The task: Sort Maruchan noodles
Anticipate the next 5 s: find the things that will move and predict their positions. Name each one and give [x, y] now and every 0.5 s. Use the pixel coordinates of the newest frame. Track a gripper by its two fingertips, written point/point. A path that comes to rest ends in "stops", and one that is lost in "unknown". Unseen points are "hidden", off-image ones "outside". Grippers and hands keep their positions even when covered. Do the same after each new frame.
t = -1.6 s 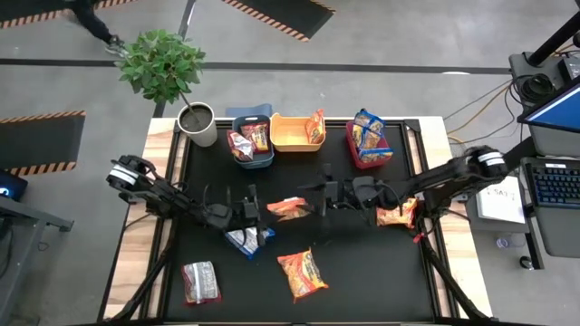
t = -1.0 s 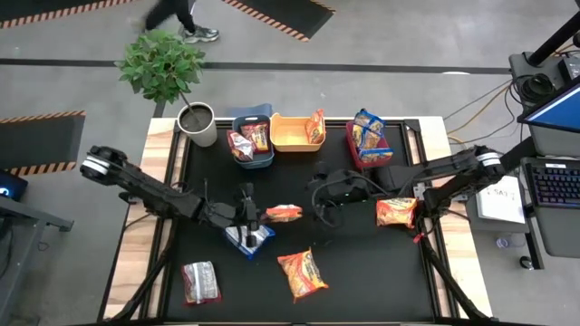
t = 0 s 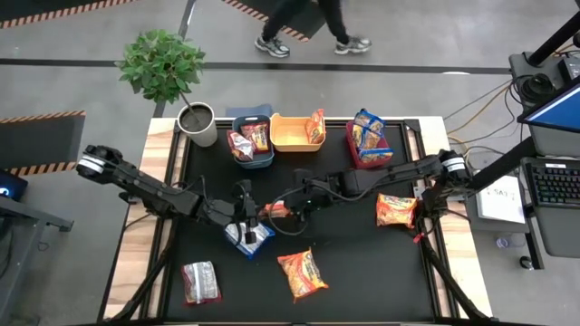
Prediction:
orange noodle packet: [279, 209] [288, 169] [297, 129] [308, 115] [311, 125] [302, 132] [295, 133] stops
left gripper: [266, 215]/[266, 211] [257, 201]/[253, 192] [248, 188]/[241, 174] [246, 183]/[237, 167] [246, 184]/[237, 167] [246, 183]/[239, 168] [246, 183]/[239, 168] [256, 198]/[250, 181] [261, 225]/[256, 209] [242, 251]/[232, 236] [223, 279]/[207, 264]
right gripper: [278, 213]/[277, 205] [287, 174]/[285, 167] [295, 136]/[293, 129] [306, 122]/[304, 115] [310, 129]/[308, 123] [305, 136]/[303, 122] [295, 147]/[292, 130] [285, 208]/[282, 187] [285, 220]/[282, 199] [290, 215]/[287, 195] [293, 214]/[291, 195]

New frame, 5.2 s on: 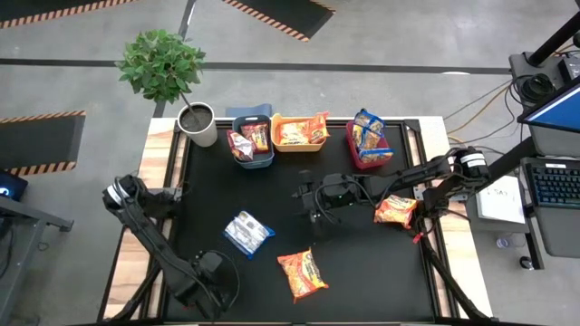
red and white noodle packet: hidden hidden hidden [208, 270] [224, 253] [239, 236] [248, 230] [254, 231] [260, 231] [264, 232] [267, 232]
left gripper: [216, 291]/[196, 276] [209, 291]/[190, 278] [207, 284]/[198, 278] [208, 273]/[201, 268] [223, 258]/[217, 253] [238, 243]/[232, 239] [247, 236]/[242, 233] [252, 236]/[248, 232] [257, 236]/[255, 232] [261, 235]/[259, 232] [264, 234]/[262, 231]

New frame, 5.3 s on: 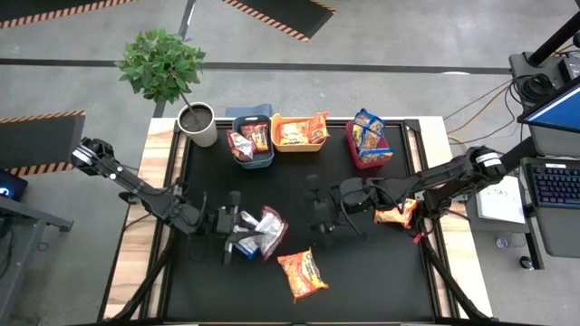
red and white noodle packet: [269, 232] [268, 242] [264, 248] [276, 238] [289, 227] [301, 216] [289, 199] [283, 198] [278, 197] [273, 195] [279, 199]
left gripper: [266, 234]/[264, 231] [264, 240]/[263, 237] [265, 242]/[256, 234] [260, 233]/[256, 224] [256, 224]/[255, 214] [252, 216]/[254, 205] [258, 218]/[258, 208] [261, 219]/[260, 210] [259, 224]/[260, 209] [257, 230]/[259, 208] [258, 229]/[264, 210]
right gripper: [300, 225]/[297, 202] [292, 240]/[283, 218] [282, 243]/[273, 226] [289, 234]/[282, 221] [296, 225]/[291, 215] [304, 216]/[300, 209] [298, 198]/[293, 192] [298, 185]/[288, 177] [295, 191]/[284, 179] [291, 203]/[281, 185] [292, 211]/[282, 191]

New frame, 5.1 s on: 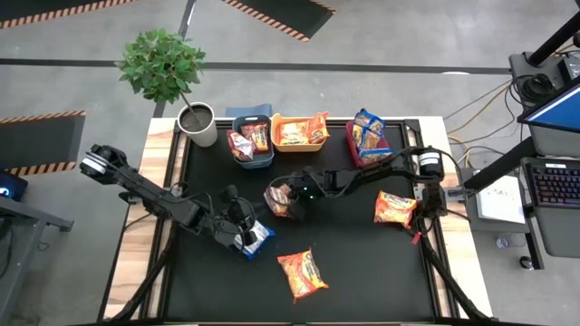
red and white noodle packet: [280, 200] [279, 201] [280, 202] [280, 204] [273, 209] [272, 210] [271, 210] [270, 209] [270, 210] [268, 211] [263, 174]
left gripper: [258, 229]/[266, 210] [263, 228]/[270, 211] [268, 231]/[273, 212] [270, 233]/[274, 213] [263, 236]/[268, 216] [263, 236]/[268, 217] [264, 236]/[269, 218] [264, 235]/[270, 216] [264, 233]/[271, 212] [254, 222]/[256, 200] [242, 198]/[242, 183]
right gripper: [293, 213]/[283, 192] [290, 208]/[284, 194] [296, 209]/[290, 192] [302, 208]/[296, 190] [305, 204]/[301, 188] [304, 212]/[290, 194] [291, 215]/[275, 198] [284, 216]/[272, 201] [282, 216]/[274, 204] [280, 214]/[274, 205] [271, 180]/[267, 172]

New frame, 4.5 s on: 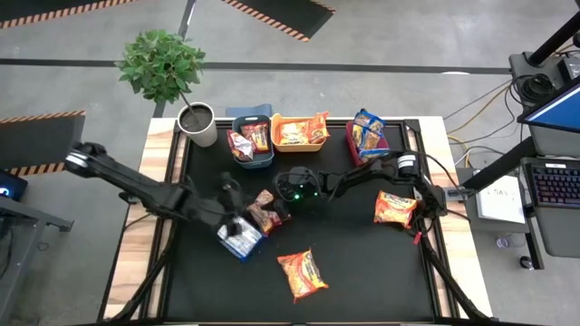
red and white noodle packet: [268, 211] [263, 174] [258, 137] [251, 127] stops
left gripper: [254, 222]/[256, 200] [242, 198]/[242, 183] [231, 173]/[228, 166] [228, 168]/[225, 163] [227, 167]/[225, 162] [227, 167]/[225, 162] [227, 167]/[225, 162] [229, 169]/[227, 164] [233, 171]/[231, 167] [246, 194]/[245, 187] [229, 241]/[236, 219]
right gripper: [280, 214]/[274, 205] [271, 180]/[267, 172] [262, 147]/[260, 139] [252, 138]/[251, 131] [242, 136]/[241, 129] [240, 139]/[240, 128] [243, 144]/[242, 127] [256, 166]/[253, 147] [275, 214]/[273, 195] [304, 225]/[300, 205] [316, 222]/[314, 202]

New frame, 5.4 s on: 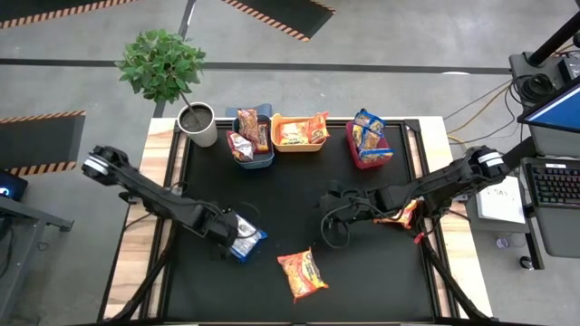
blue and white noodle packet: [241, 237] [275, 223] stops
left gripper: [229, 250]/[238, 227] [257, 244]/[259, 220] [257, 243]/[258, 220] [257, 242]/[257, 219] [259, 241]/[258, 219] [264, 240]/[262, 219] stops
right gripper: [316, 224]/[314, 205] [314, 225]/[312, 206] [310, 224]/[304, 204] [305, 223]/[296, 203] [302, 223]/[288, 206] [301, 225]/[283, 212] [300, 227]/[281, 215] stops

